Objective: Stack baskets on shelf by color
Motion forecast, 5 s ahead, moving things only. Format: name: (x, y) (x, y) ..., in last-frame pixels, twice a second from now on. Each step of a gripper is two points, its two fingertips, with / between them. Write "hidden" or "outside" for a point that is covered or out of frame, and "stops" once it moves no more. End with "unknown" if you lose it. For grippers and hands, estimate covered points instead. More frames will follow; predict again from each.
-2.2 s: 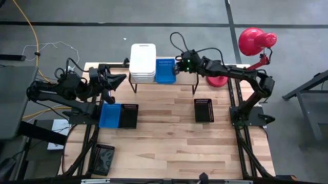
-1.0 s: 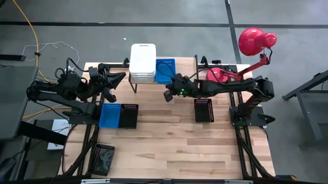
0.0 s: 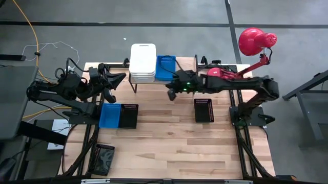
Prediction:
blue perforated basket: (110, 116) (110, 116) (110, 116) (110, 116) (111, 114) (113, 110) (116, 106) (140, 92) (158, 77) (167, 65) (165, 65)
robot's left gripper: (126, 74)/(126, 74) (131, 95)/(132, 100) (113, 104)/(114, 112) (117, 99)/(116, 107) (114, 102)/(113, 108) (112, 104)/(112, 104) (113, 94)/(113, 94) (130, 83)/(130, 83) (157, 62)/(157, 62) (161, 53)/(161, 53) (160, 51)/(160, 52)
robot's right gripper: (165, 86)/(165, 86) (189, 85)/(189, 85) (188, 86)/(188, 86) (188, 88)/(188, 88) stops

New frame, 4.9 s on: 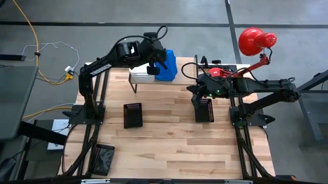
blue perforated basket: (166, 65) (165, 65) (168, 61) (170, 58) (169, 62) (169, 63) (169, 63) (169, 63) (169, 63) (169, 64) (169, 66)
robot's left gripper: (160, 51)/(160, 52) (157, 53)/(157, 55) (158, 52)/(158, 56) (159, 49)/(159, 55) (153, 49)/(154, 55) (143, 66)/(143, 66) (141, 80)/(141, 80) stops
robot's right gripper: (186, 88)/(186, 88) (186, 88)/(186, 88) (186, 88)/(186, 88) (185, 86)/(185, 86) (184, 82)/(184, 82) (175, 55)/(175, 55) (166, 46)/(166, 46) (166, 52)/(166, 52) (164, 48)/(164, 48) (165, 48)/(165, 48) (168, 50)/(168, 50)

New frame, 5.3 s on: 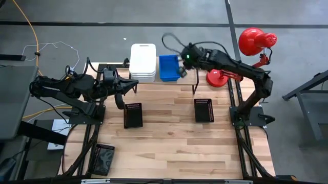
black perforated basket: (204, 110) (204, 110) (204, 110) (204, 110) (204, 110) (204, 110) (204, 110) (202, 111) (194, 109) (184, 83) (183, 76)
robot's right gripper: (183, 61)/(183, 61) (185, 76)/(185, 76) (178, 79)/(178, 79) (180, 81)/(180, 81) (204, 111)/(204, 111) (206, 107)/(209, 103) (202, 102)/(204, 97) (203, 105)/(204, 100) (201, 106)/(201, 106) (190, 73)/(190, 73) (186, 64)/(186, 64)

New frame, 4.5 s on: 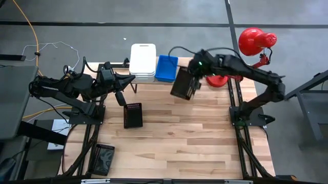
black perforated basket: (184, 83) (183, 76) (184, 74) (184, 73) (185, 71) (185, 71) (184, 70) stops
robot's left gripper: (135, 76)/(135, 76) (135, 76)/(135, 76) (135, 76)/(135, 76) (135, 76)/(135, 76) (135, 76)/(135, 76) (135, 76)/(135, 76) (135, 76)/(135, 76) (135, 76)/(135, 76) (135, 78)/(135, 78) (133, 89)/(134, 91) (129, 93)/(131, 100)
robot's right gripper: (190, 73)/(190, 73) (186, 64)/(186, 64) (189, 61)/(189, 61) (188, 61)/(188, 60) (188, 68)/(190, 63) (198, 73)/(198, 73) (194, 68)/(194, 67) (192, 63)/(192, 63) (198, 64)/(198, 64) (199, 82)/(199, 82) (199, 86)/(199, 86)

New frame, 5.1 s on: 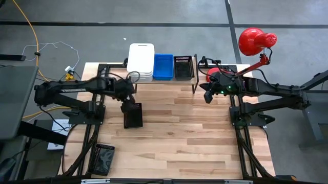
black perforated basket: (133, 116) (133, 116) (136, 113) (145, 106) (153, 99) (165, 89) (182, 73) (184, 69) (183, 68) (184, 70) (184, 71)
robot's left gripper: (130, 95)/(132, 102) (130, 100)/(132, 107) (130, 101)/(132, 108) (131, 107)/(132, 108) (141, 105)/(141, 105) (163, 65)/(163, 65) (178, 57)/(178, 57) (177, 55)/(177, 55) (178, 56)/(178, 56) (178, 56)/(179, 58) (174, 53)/(175, 58)

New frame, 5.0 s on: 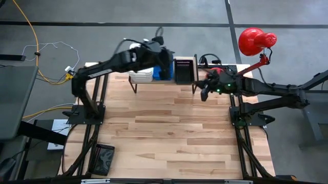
black perforated basket: (101, 160) (101, 160) (101, 160) (101, 160) (101, 160) (101, 160) (101, 160) (114, 156) (135, 132) (156, 102) (178, 72)
robot's left gripper: (174, 53)/(175, 58) (151, 72)/(151, 72) (131, 82)/(131, 82) (131, 84)/(131, 84) (130, 124)/(129, 127) (111, 143)/(109, 149) (109, 146)/(107, 152) (114, 147)/(114, 148) (149, 102)/(149, 102) (168, 58)/(168, 58) (179, 52)/(179, 52)
robot's right gripper: (193, 82)/(193, 82) (183, 90)/(183, 90) (185, 81)/(185, 81) (180, 86)/(180, 86) (181, 90)/(181, 90) (182, 91)/(182, 91) (182, 92)/(182, 92) (187, 92)/(187, 92) (194, 88)/(194, 88) stops

